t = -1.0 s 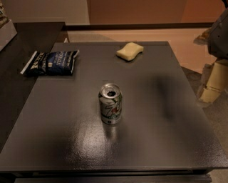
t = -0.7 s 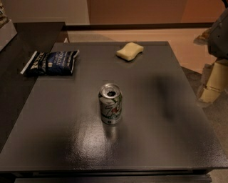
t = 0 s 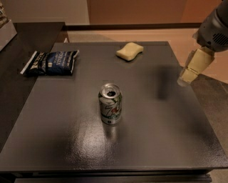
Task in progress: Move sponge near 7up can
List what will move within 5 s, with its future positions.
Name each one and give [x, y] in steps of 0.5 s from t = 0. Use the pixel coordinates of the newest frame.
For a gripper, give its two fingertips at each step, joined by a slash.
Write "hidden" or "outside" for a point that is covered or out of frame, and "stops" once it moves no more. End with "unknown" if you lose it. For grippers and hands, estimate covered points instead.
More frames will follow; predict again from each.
yellow sponge: [130, 51] [130, 51] [130, 51] [130, 51] [130, 51] [130, 51] [130, 51] [130, 51] [133, 50] [136, 51] [135, 57]
robot gripper: [182, 84]/[193, 36] [166, 73]/[178, 35] [150, 61]/[163, 34] [136, 54]/[148, 35] [128, 56]/[138, 39] [124, 59]/[133, 43] [123, 61]/[133, 45] [126, 60]/[133, 47] [130, 59]/[135, 48] [134, 61]/[139, 48] [136, 68]/[139, 53]

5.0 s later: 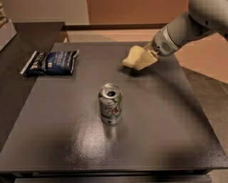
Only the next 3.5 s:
yellow sponge: [135, 57] [133, 66] [133, 75] [133, 83] [133, 91] [129, 98] [129, 103] [130, 106]
robot gripper: [136, 68]/[139, 53] [136, 78]/[137, 59] [137, 88]/[137, 65] [138, 96]/[136, 72] [139, 105]/[136, 78] [136, 112]/[131, 84] [139, 119]/[130, 81] [143, 125]/[131, 78]

